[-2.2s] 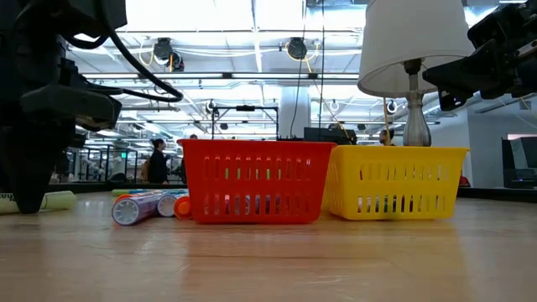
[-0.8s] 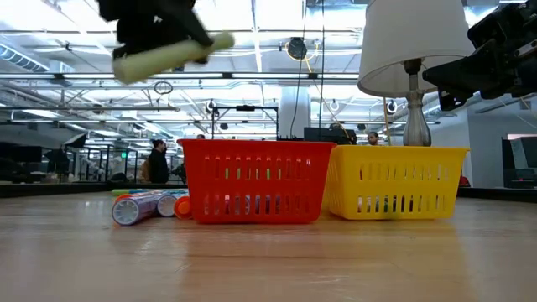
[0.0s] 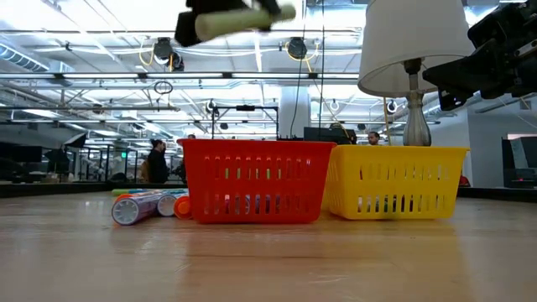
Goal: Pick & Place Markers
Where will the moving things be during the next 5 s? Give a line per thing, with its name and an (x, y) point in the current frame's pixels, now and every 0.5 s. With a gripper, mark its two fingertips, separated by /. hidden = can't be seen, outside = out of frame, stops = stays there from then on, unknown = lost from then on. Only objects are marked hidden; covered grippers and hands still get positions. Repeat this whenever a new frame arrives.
pale yellow highlighter: (245, 20) (260, 99) (253, 135) (245, 138) (243, 153) (248, 172) (249, 173) (249, 173) (249, 173) (258, 173) (270, 173)
red plastic basket: (256, 180) (256, 180) (253, 180) (247, 180) (243, 180) (243, 180) (244, 180) (244, 180) (244, 180) (254, 180) (269, 180)
yellow plastic basket: (390, 181) (390, 181) (390, 181) (390, 181) (390, 181) (390, 181) (390, 181) (390, 181) (390, 181) (396, 181) (405, 181)
purple highlighter: (139, 208) (139, 208) (135, 208) (124, 207) (117, 206) stops
orange highlighter: (193, 205) (193, 205) (190, 205) (184, 205) stops
orange highlighter: (134, 203) (134, 203) (131, 203) (121, 202) (116, 201) stops
robot's left gripper: (270, 25)/(276, 9) (287, 118)/(299, 108) (245, 150)/(257, 144) (251, 148)/(263, 142) (257, 145)/(270, 138) (252, 141)/(277, 123) (175, 102)/(196, 90) (134, 169)/(145, 171) (183, 173)/(184, 173) (199, 169)/(200, 169) (204, 169)/(205, 169)

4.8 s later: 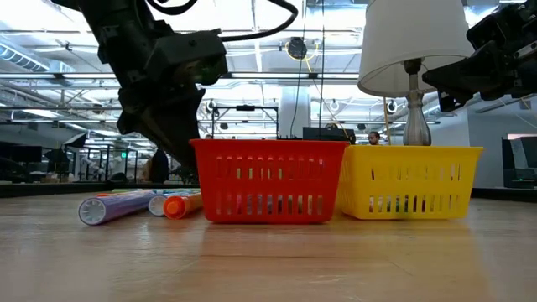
purple highlighter: (117, 206) (117, 206) (65, 206) hidden hidden hidden hidden hidden hidden hidden hidden
blue highlighter: (167, 203) (167, 203) (118, 202) (41, 200) hidden hidden hidden hidden hidden hidden hidden
orange highlighter: (185, 205) (185, 205) (143, 204) (84, 202) (41, 201) (19, 200) (14, 200) (23, 200) (28, 200) (33, 200) (34, 200)
orange highlighter: (116, 201) (116, 201) (56, 200) hidden hidden hidden hidden hidden hidden hidden hidden
robot's left gripper: (203, 169)/(204, 169) (208, 171)/(208, 171) (185, 202)/(185, 202) (145, 174)/(145, 174) (41, 169)/(54, 172) (14, 177)/(43, 185) outside/(22, 224) outside/(32, 221) (13, 217)/(46, 217) (19, 216)/(54, 215) (11, 216)/(47, 216)

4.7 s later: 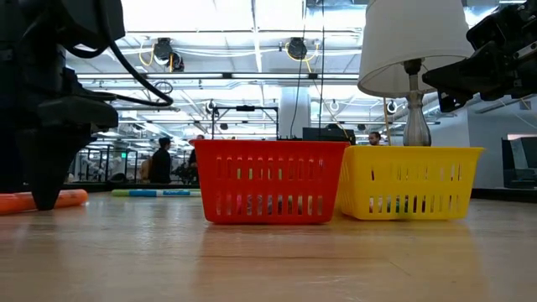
orange highlighter: (35, 200) (34, 200) (33, 200) (38, 200) (38, 200) (42, 200) (104, 129) (182, 35) (226, 24) (255, 103) (268, 135)
robot's left gripper: (14, 216)/(49, 216) (11, 216)/(45, 216) (12, 216)/(41, 217) (28, 216)/(39, 216) (29, 215)/(41, 215) (30, 215)/(42, 215) (122, 138)/(128, 132) (194, 40)/(199, 23) (242, 33)/(251, 16) (267, 135)/(280, 127) (269, 144)/(281, 137)

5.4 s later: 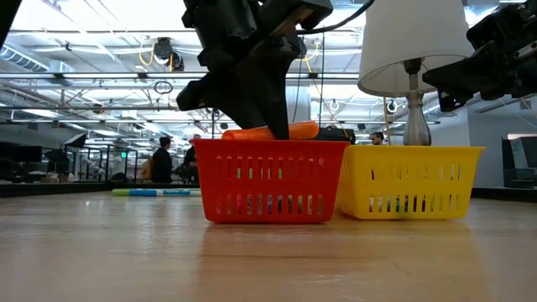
orange highlighter: (270, 134) (267, 168) stops
robot's left gripper: (271, 143)/(284, 136) (265, 145)/(283, 135) (187, 125)/(207, 117) (46, 95)/(60, 101) outside outside outside outside outside outside outside

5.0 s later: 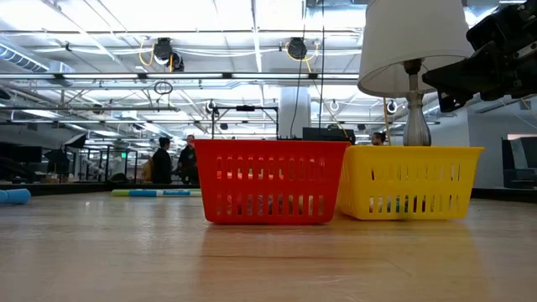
orange highlighter: hidden hidden hidden hidden hidden hidden (30, 117) (98, 67) (165, 17) hidden (265, 3)
robot's left gripper: outside outside outside outside outside outside outside/(7, 137) (111, 98)/(114, 90) (181, 29)/(180, 16) outside (274, 8)/outside

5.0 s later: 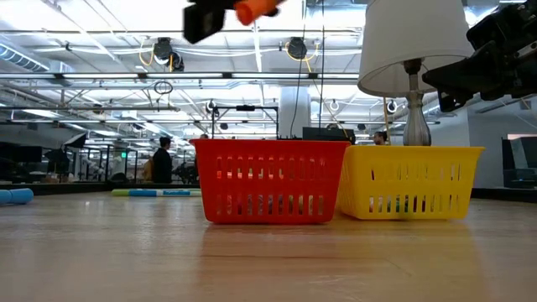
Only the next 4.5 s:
orange highlighter: (265, 3) (279, 119) (271, 131) (268, 132) (266, 159) (264, 167) (263, 169) stops
robot's left gripper: (274, 8)/outside (278, 125)/(289, 115) (268, 141)/(281, 132) (266, 140)/(279, 129) (265, 141)/(281, 128) (254, 143)/(285, 114) (133, 112)/(158, 104) outside outside outside

